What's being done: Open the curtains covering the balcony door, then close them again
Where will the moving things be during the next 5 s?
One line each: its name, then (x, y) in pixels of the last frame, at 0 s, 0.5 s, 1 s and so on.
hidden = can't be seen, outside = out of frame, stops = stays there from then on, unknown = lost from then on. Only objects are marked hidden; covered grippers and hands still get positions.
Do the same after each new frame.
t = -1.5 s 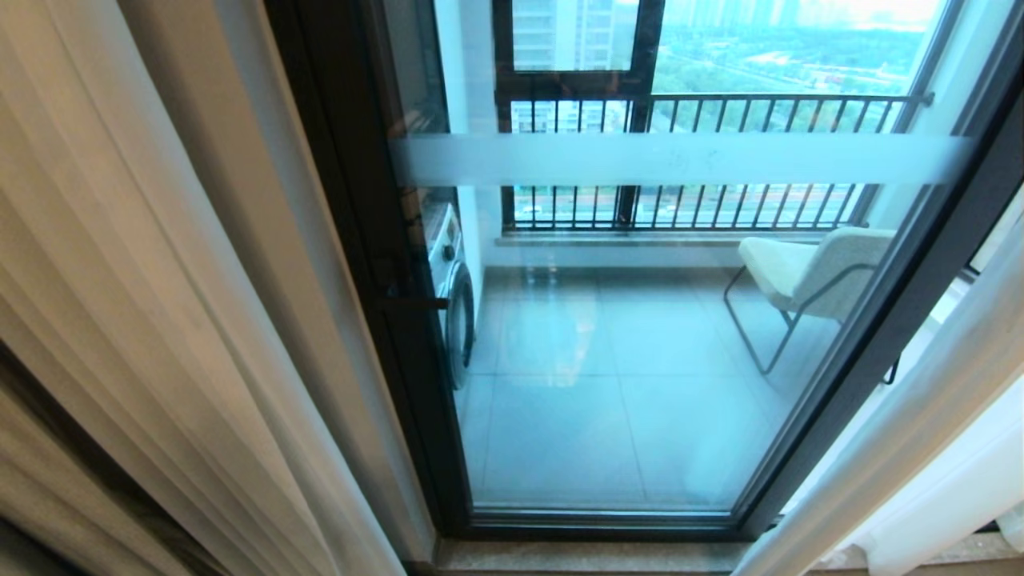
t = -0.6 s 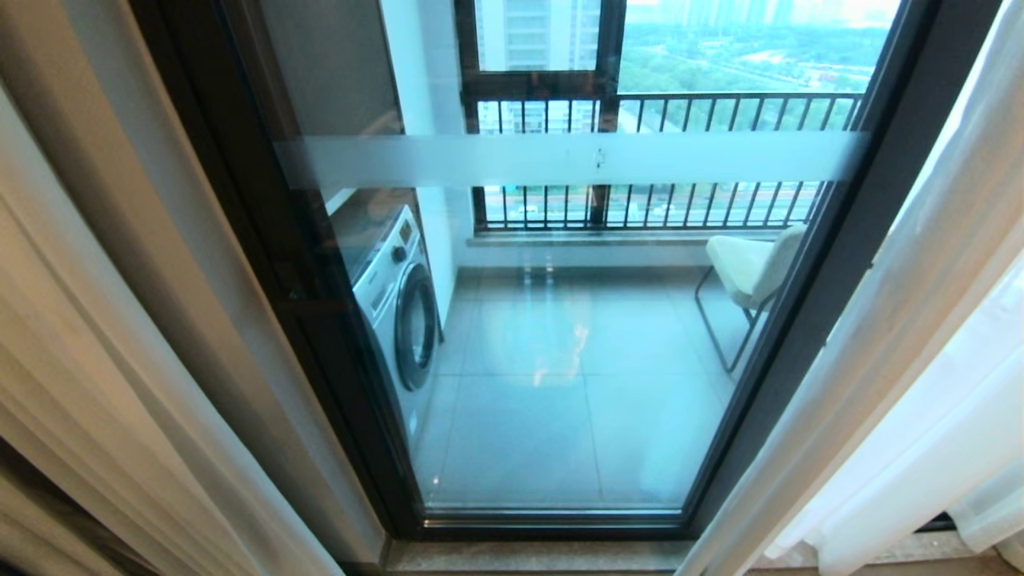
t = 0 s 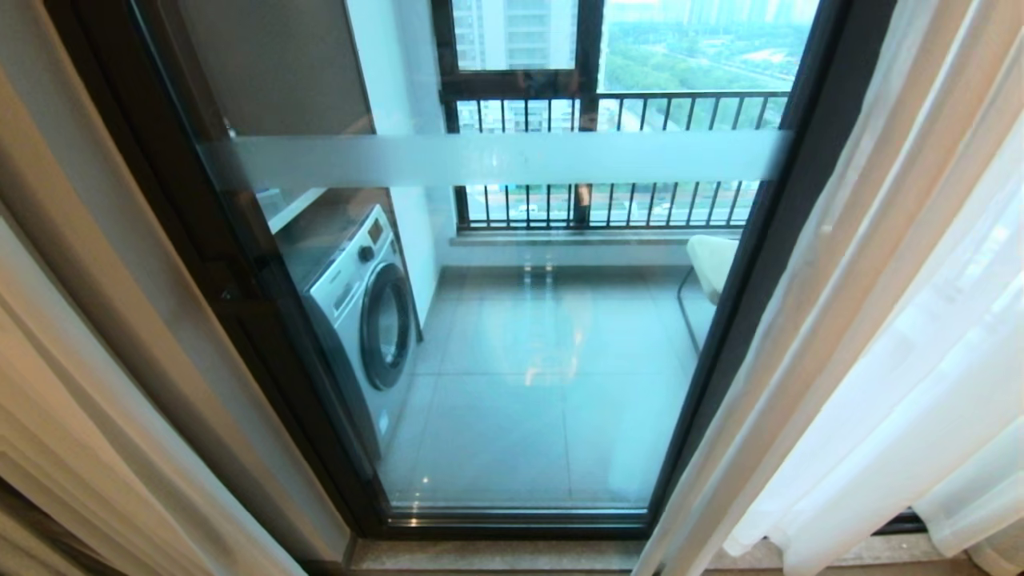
white sheer curtain: (888, 326) (880, 318) (872, 310) stops
robot's right gripper: outside outside outside outside outside outside outside outside outside (989, 380) (908, 304)

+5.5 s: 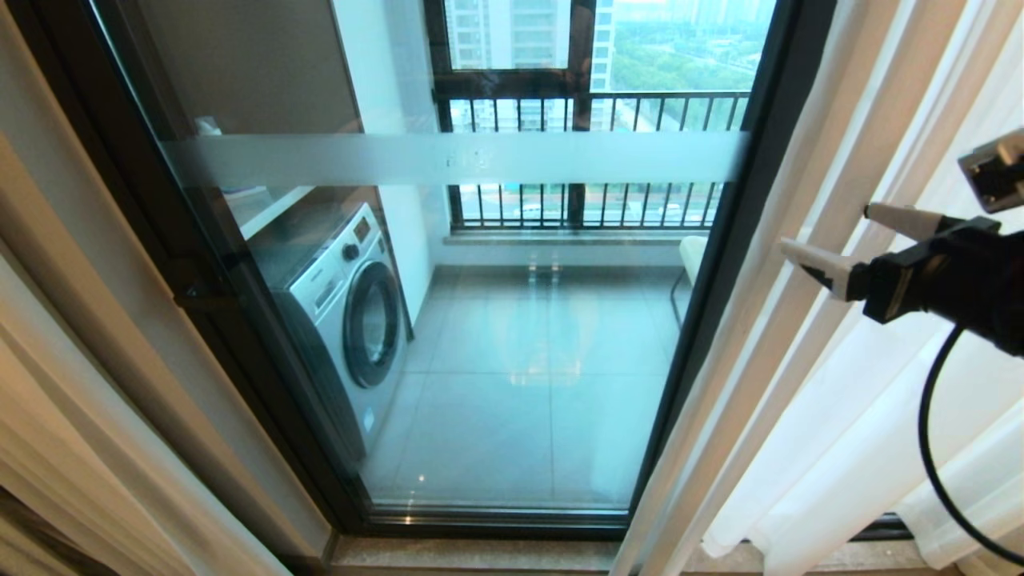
robot's right gripper: (844, 243) (830, 214) (819, 179) (808, 169) (811, 163) (836, 152) (868, 141) (878, 131) (882, 128) (881, 129) (885, 122)

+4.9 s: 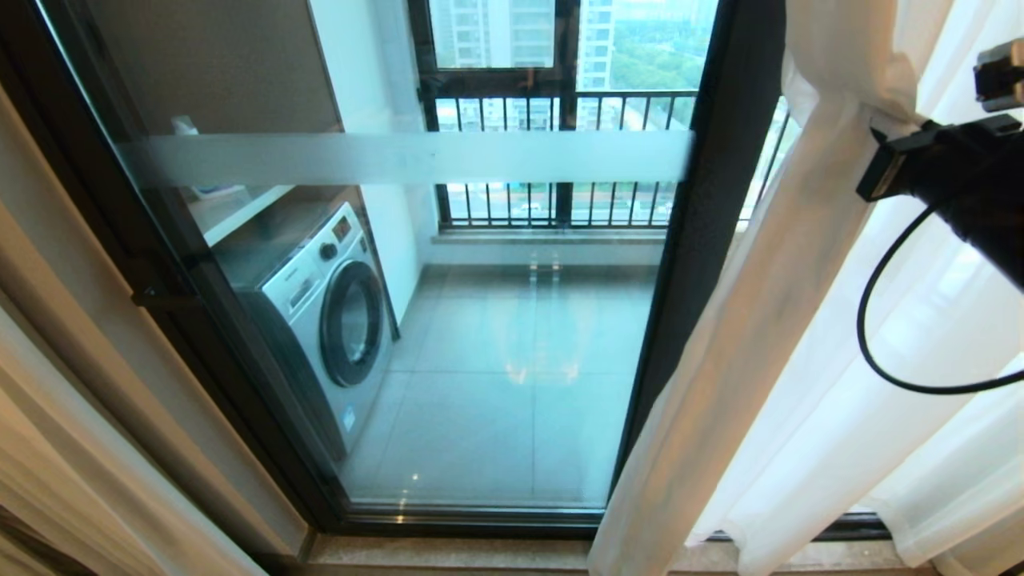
white sheer curtain: (854, 304) (848, 304) (840, 303) (825, 296) (792, 275) (760, 264) (732, 258) (704, 253) (673, 253) (646, 253) (657, 253)
robot's right gripper: (885, 122) (891, 114) (892, 115) (895, 116) (896, 115) (899, 112) stops

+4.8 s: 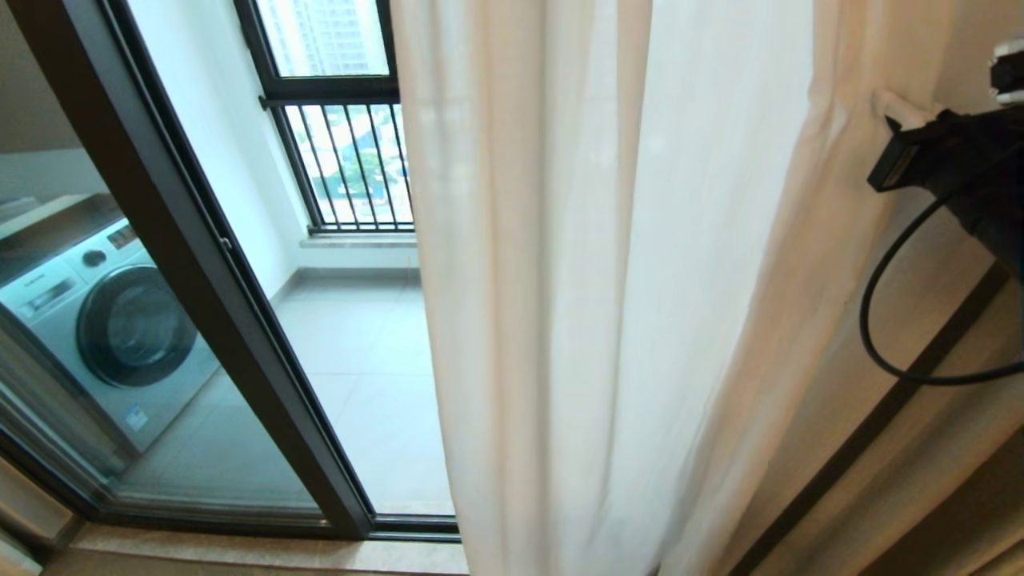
white sheer curtain: (654, 253) (662, 253) (670, 250) (682, 249) (740, 268) (788, 284) (813, 296) (838, 306) (864, 317) (877, 321) (882, 323)
robot's right gripper: (903, 110) (903, 110) (945, 74) outside outside stops

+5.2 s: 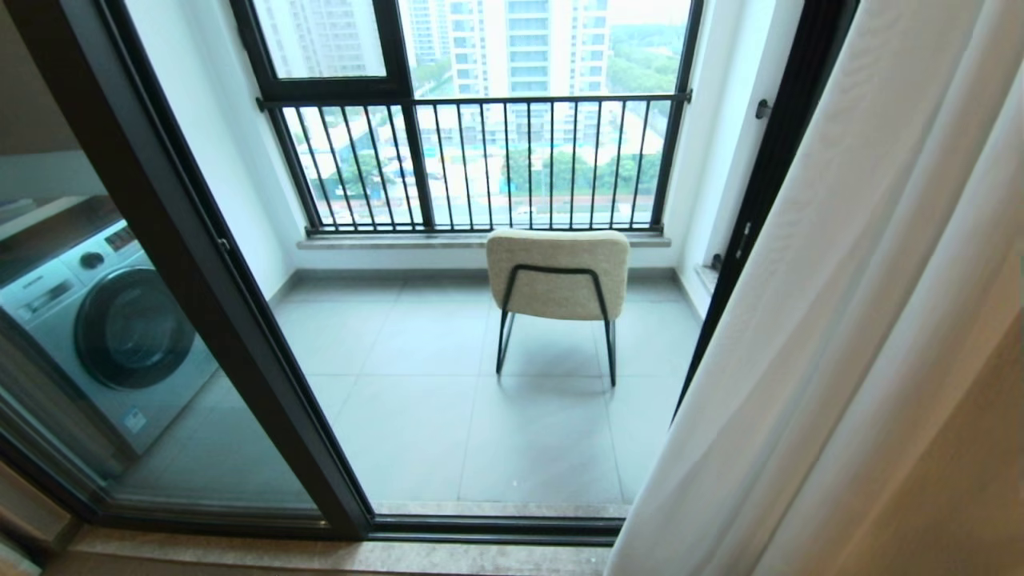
white sheer curtain: (883, 323) (876, 316) (853, 293) (830, 270) (815, 256) (800, 253) (799, 253) (810, 256) stops
robot's right gripper: outside outside outside outside outside outside outside (1013, 381) (1010, 445) (1017, 525) outside

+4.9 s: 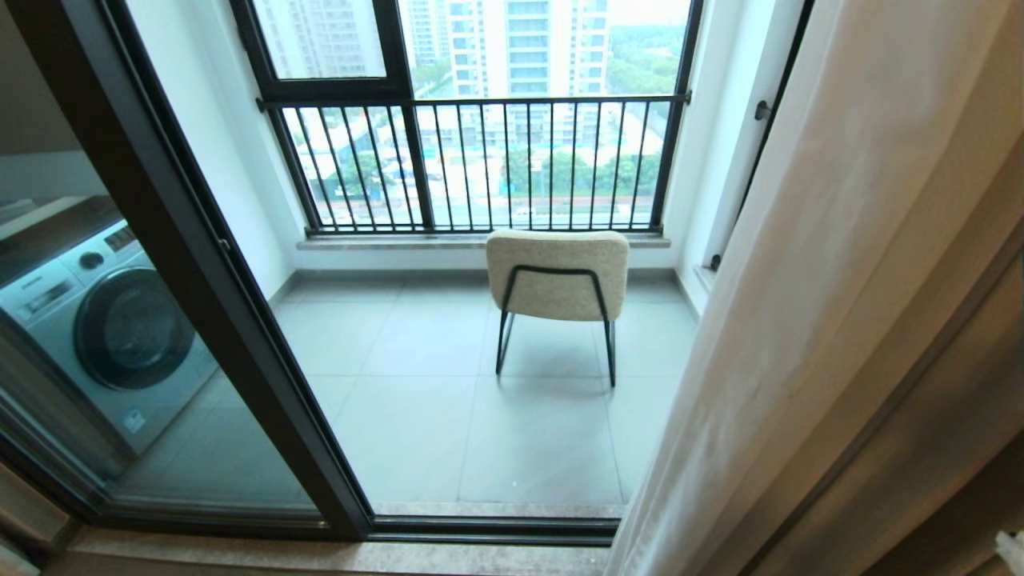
robot's right gripper: outside outside outside outside outside outside outside outside (984, 210) (912, 179) (861, 160)

